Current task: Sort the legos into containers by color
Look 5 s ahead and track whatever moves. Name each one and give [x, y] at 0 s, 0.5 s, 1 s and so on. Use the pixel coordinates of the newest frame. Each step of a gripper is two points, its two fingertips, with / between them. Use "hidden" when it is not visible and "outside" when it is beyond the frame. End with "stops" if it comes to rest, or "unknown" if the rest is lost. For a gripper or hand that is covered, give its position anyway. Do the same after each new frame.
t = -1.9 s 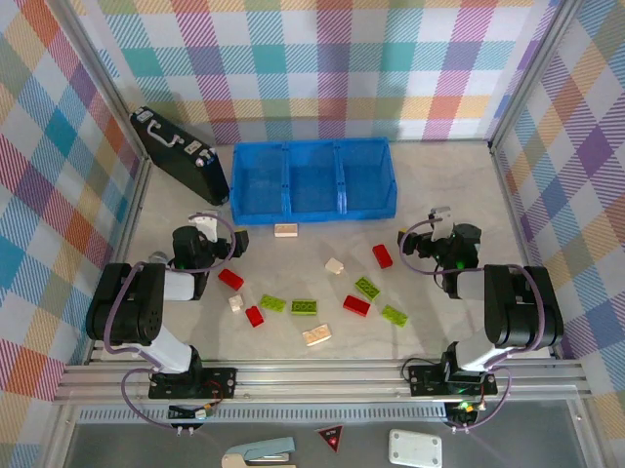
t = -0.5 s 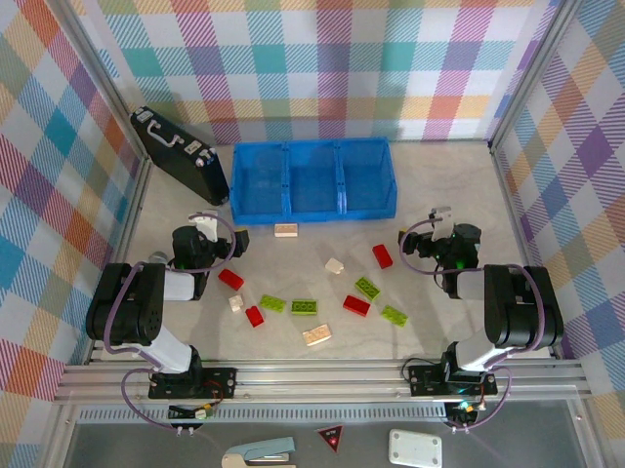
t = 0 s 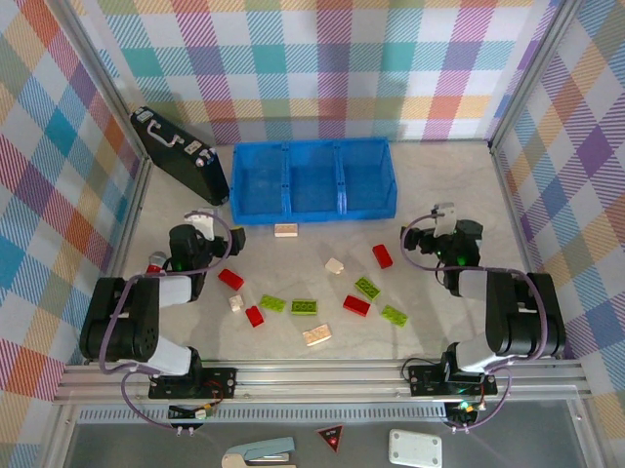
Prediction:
red lego brick: [382, 255] [382, 255] [382, 255] [382, 255] [382, 255] [382, 255] [382, 255] [378, 240] [373, 220] [363, 192] [372, 188]
robot's left gripper: [207, 225]/[238, 227] [197, 220]/[230, 215] [199, 220]/[231, 211] [210, 217]/[241, 210] [208, 215]/[240, 214] [205, 213]/[238, 213] [204, 212]/[237, 213] [201, 211]/[234, 212] [196, 211]/[230, 212] stops
robot's right gripper: [406, 225]/[436, 221] [402, 224]/[432, 221] [382, 239]/[410, 235] [372, 248]/[394, 246] [375, 250]/[393, 247] [373, 254]/[388, 251] [375, 252]/[387, 250] [373, 246]/[383, 244] [365, 210]/[376, 209] [359, 185]/[368, 184] [374, 176]/[383, 177]

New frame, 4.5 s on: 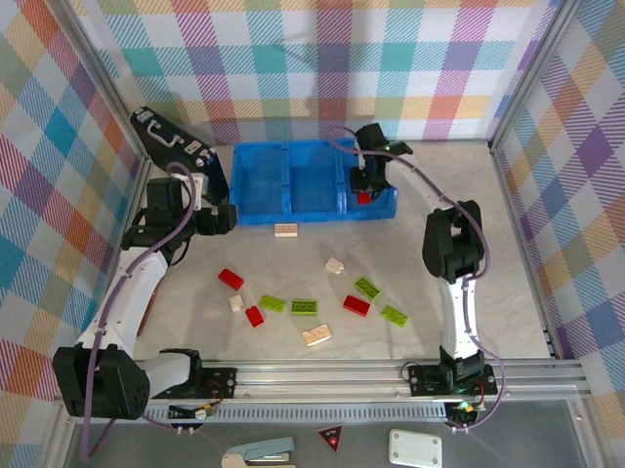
red lego brick: [363, 192] [372, 188] [381, 185] [385, 184] [382, 189] [380, 193] [380, 193] hidden [380, 193] stops
blue three-compartment bin: [313, 181] [320, 182] [327, 182] stops
long cream lego brick: [285, 230] [290, 232] [296, 233] stops
robot's left gripper: [195, 211]/[230, 211] [195, 212]/[230, 213] [195, 212]/[230, 213] [195, 212]/[230, 213] [196, 213]/[230, 214] [197, 214]/[231, 214] [196, 229]/[230, 222] [213, 255]/[242, 245] [224, 287]/[248, 277] [225, 305]/[243, 296] [230, 308]/[244, 301]
robot's right gripper: [359, 188]/[368, 187] [373, 176]/[382, 177] [389, 182]/[397, 184] [380, 174]/[388, 174] [375, 185]/[384, 185] [373, 185]/[386, 185] [371, 182]/[386, 181] [370, 202]/[385, 202] [368, 216]/[383, 215] stops

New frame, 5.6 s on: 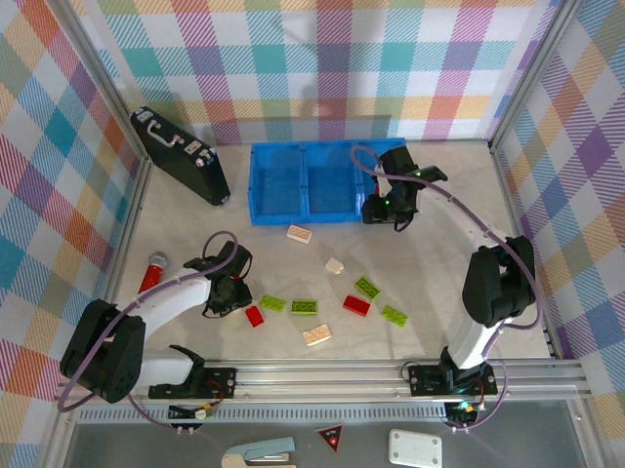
small cream lego brick: [235, 303] hidden hidden hidden hidden hidden hidden hidden [280, 196] stops
robot's left gripper: [232, 307]/[242, 302] [233, 288]/[244, 284] [242, 259]/[254, 257] [265, 227]/[275, 227] [271, 196]/[281, 196] [276, 187]/[286, 187] [274, 196]/[284, 196] [274, 197]/[286, 197] [270, 185]/[283, 184] [252, 189]/[265, 188] [235, 200]/[249, 201]
robot's right gripper: [367, 219]/[382, 218] [367, 219]/[382, 218] [373, 223]/[388, 222] [380, 241]/[396, 241] [387, 242]/[403, 243] [388, 244]/[404, 245] [388, 244]/[403, 245] [387, 244]/[402, 245] [379, 247]/[395, 247] [367, 255]/[382, 254] [360, 266]/[375, 263]

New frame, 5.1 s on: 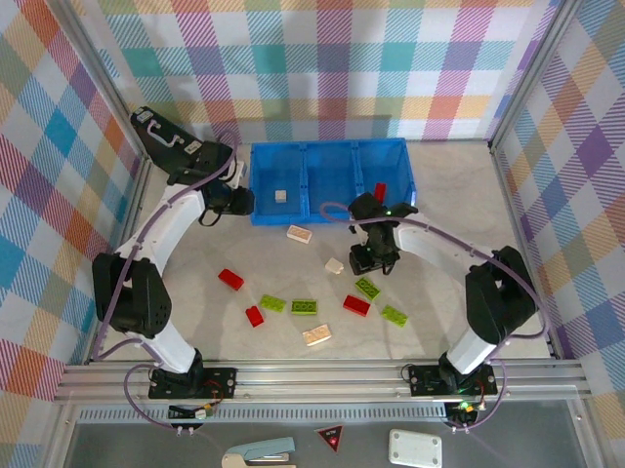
green lego brick: [367, 289] [367, 289] [367, 288] [366, 288] [364, 281] [354, 247] [344, 214] [340, 203] [339, 200] [338, 197] hidden
robot's right gripper: [359, 270]/[374, 265] [354, 287]/[367, 278] [355, 288]/[368, 279] [356, 289]/[369, 280] [355, 283]/[365, 277] [346, 248]/[356, 244] [336, 206]/[346, 205] [334, 186]/[344, 185] [334, 191]/[342, 190] [333, 189]/[346, 187] [332, 186]/[345, 184]

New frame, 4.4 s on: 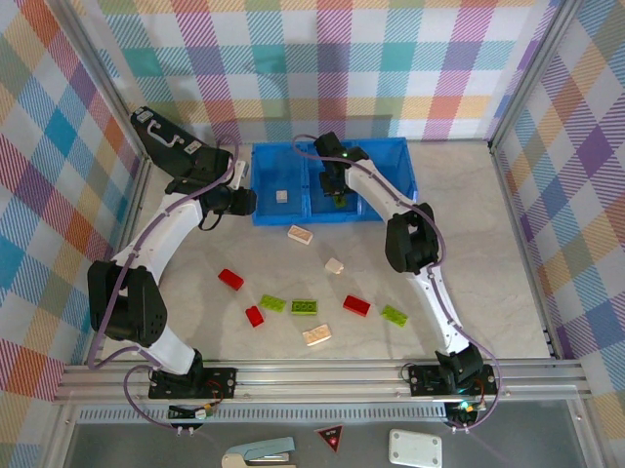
long cream lego brick: [301, 235] [301, 235] [301, 235] [301, 235] [301, 235] [301, 235] [301, 235] [301, 235] [299, 236] [295, 241] [281, 216]
robot's left gripper: [236, 201]/[250, 203] [236, 201]/[250, 203] [236, 201]/[249, 202] [235, 201]/[249, 202] [235, 201]/[249, 202] [235, 201]/[249, 202] [235, 201]/[249, 202] [234, 201]/[248, 202] [234, 201]/[248, 202] [232, 199]/[246, 200] [225, 195]/[239, 196]
robot's right gripper: [333, 189]/[346, 187] [333, 187]/[346, 185] [333, 191]/[346, 188] [325, 224]/[339, 220] [321, 250]/[333, 244] [311, 243]/[322, 235] [306, 245]/[318, 234] [299, 242]/[310, 231] [295, 247]/[303, 238] [295, 251]/[301, 243] [287, 236]/[294, 229]

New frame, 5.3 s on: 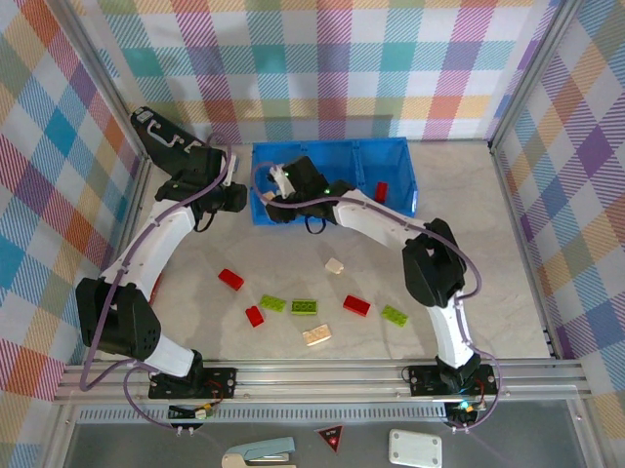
robot's left gripper: [224, 194]/[239, 195] [224, 193]/[239, 195] [225, 193]/[240, 195] [225, 194]/[240, 196] [225, 195]/[240, 196] [225, 196]/[240, 195] [224, 227]/[239, 225] [216, 271]/[235, 264] [222, 288]/[241, 277] [227, 287]/[243, 278] [228, 286]/[241, 279]
robot's right gripper: [272, 211]/[280, 206] [267, 204]/[276, 202] [266, 204]/[276, 204] [262, 202]/[276, 201] [262, 188]/[276, 186] [286, 217]/[300, 213] [311, 243]/[325, 239] [319, 251]/[333, 246] stops

